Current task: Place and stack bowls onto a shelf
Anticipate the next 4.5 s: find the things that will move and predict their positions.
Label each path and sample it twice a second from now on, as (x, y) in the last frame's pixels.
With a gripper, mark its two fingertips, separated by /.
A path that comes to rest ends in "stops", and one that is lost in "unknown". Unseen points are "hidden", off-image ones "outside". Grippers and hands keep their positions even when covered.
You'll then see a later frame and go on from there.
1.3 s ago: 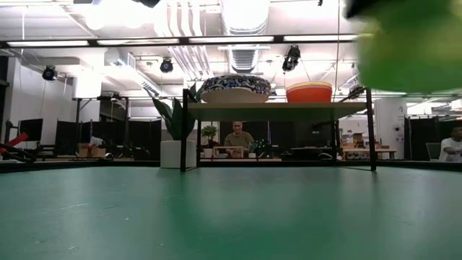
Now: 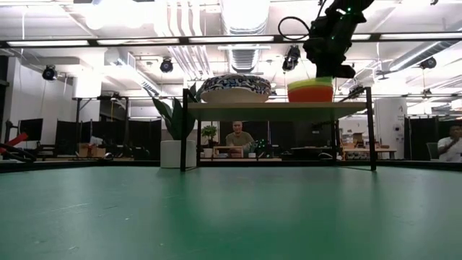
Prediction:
robot's left gripper: outside outside (128, 8)/(128, 8) (101, 17)/(101, 17) (83, 1)/(83, 1) (89, 41)/(89, 41) (90, 46)/(90, 46) stops
robot's right gripper: (318, 84)/(320, 85) (317, 59)/(320, 64) (338, 24)/(333, 30) (362, 46)/(355, 51) (388, 52)/(377, 56) (388, 61)/(377, 66) stops

